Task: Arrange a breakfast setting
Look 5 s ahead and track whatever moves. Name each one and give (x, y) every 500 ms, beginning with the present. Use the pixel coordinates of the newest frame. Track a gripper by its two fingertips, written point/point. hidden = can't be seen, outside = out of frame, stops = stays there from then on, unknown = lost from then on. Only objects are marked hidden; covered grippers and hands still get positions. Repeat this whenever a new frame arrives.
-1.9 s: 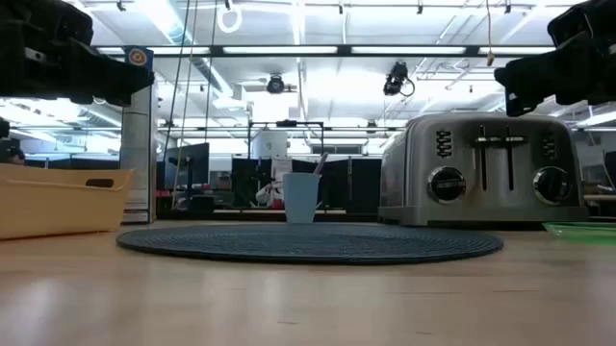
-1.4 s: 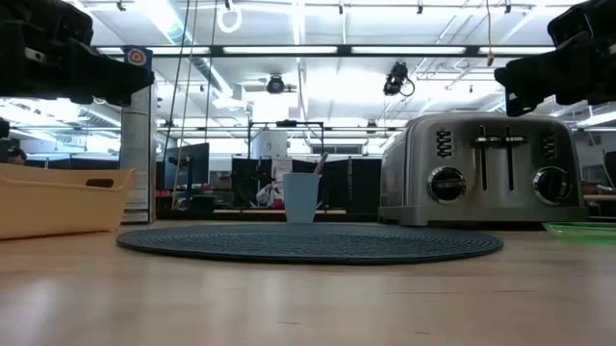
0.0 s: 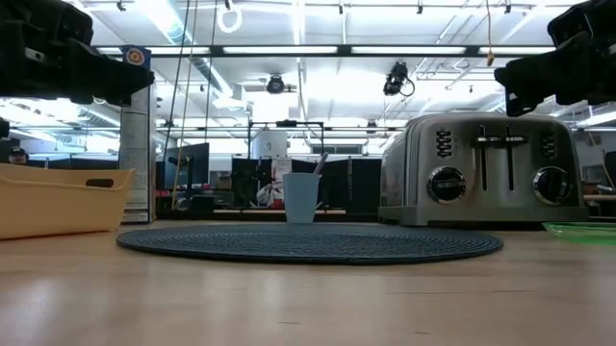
robot's left gripper: (157, 78)/(149, 75) (157, 78)/(149, 75) (157, 78)/(149, 75) (157, 78)/(149, 75) (157, 64)/(149, 59) (142, 4)/outside outside outside outside outside outside
robot's right gripper: (501, 70)/(491, 77) (501, 70)/(491, 77) (501, 62)/(490, 69) (486, 26)/(480, 36) outside outside outside outside outside outside outside

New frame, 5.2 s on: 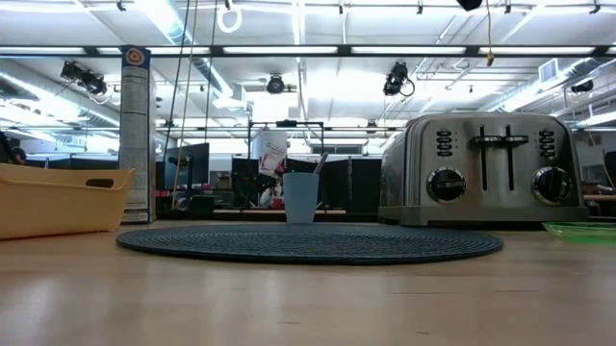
blue patterned bowl: hidden hidden hidden hidden (272, 137) (288, 166) (304, 195) (306, 198) (309, 204) stops
robot's left gripper: outside outside outside outside (237, 132)/(234, 132) (264, 181)/(262, 181) (265, 191)/(261, 191) (268, 190)/(263, 191) (265, 184)/(249, 188) (246, 105)/(238, 101) (202, 20)/(213, 12)

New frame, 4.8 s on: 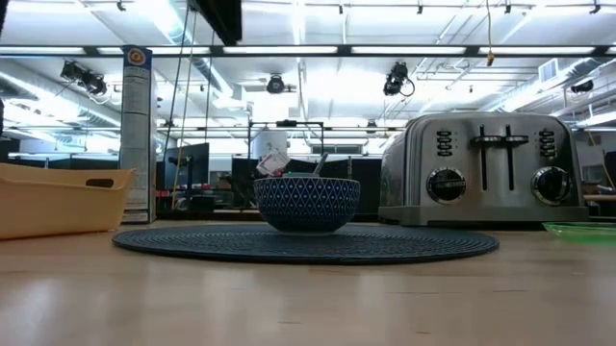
yellow cereal box: (138, 136) (138, 136) (138, 136) (138, 136) (139, 136) (142, 135) (147, 135) (157, 117) (190, 63) (248, 2) hidden
robot's left gripper: (229, 46)/(233, 39) (161, 2)/outside (91, 70)/(134, 64) (109, 94)/(150, 91) (124, 102)/(161, 100) (128, 112)/(157, 111) (138, 106)/(153, 105) (159, 76)/(160, 76) (187, 8)/(188, 8) outside outside
robot's right gripper: outside outside outside outside outside/(407, 8) outside/(402, 8) outside/(401, 8) outside/(401, 6) outside outside outside

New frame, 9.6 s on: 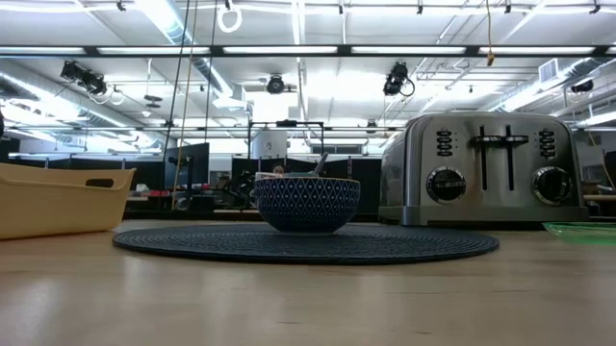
yellow cereal box: hidden hidden hidden hidden hidden (467, 0) (475, 0) (472, 8) (460, 29) (461, 50) (457, 66)
robot's left gripper: outside outside outside outside outside outside (227, 11)/(227, 10) (237, 22)/(237, 21) (257, 53)/(258, 52) (280, 96)/(280, 95) (287, 102)/(288, 102)
robot's right gripper: outside outside outside outside outside outside outside outside outside/(515, 25) (532, 22)/(513, 44) (521, 30)/(505, 50)

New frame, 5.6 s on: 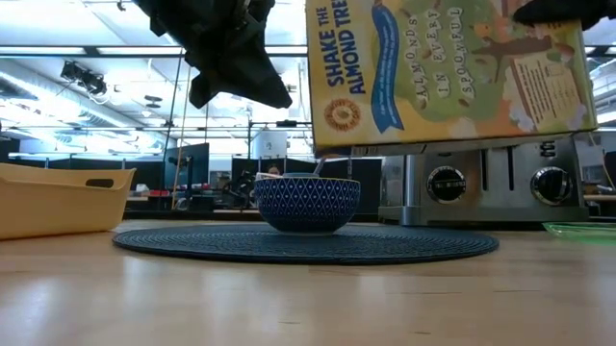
yellow cereal box: (449, 64) (439, 67) (435, 71) (424, 66) (411, 70) (401, 65) (398, 62) (399, 61) (403, 62) (419, 53) (432, 70)
robot's left gripper: (287, 103)/(287, 102) (286, 104)/(286, 103) (286, 103)/(286, 102) (286, 103)/(286, 102) (281, 105)/(282, 104) (268, 107)/(269, 106) (264, 107)/(265, 106) (261, 110)/(261, 109) (253, 102)/(253, 101) (252, 96)/(252, 96) (252, 87)/(253, 87)
robot's right gripper: (510, 21)/(495, 38) (502, 15)/(486, 30) (499, 13)/(482, 29) (488, 9)/(472, 23) (473, 8)/(457, 21) (460, 2)/(444, 15) outside/(440, 10) outside/(441, 8) outside/(450, 12) outside/(468, 9) (489, 12)/(478, 26)

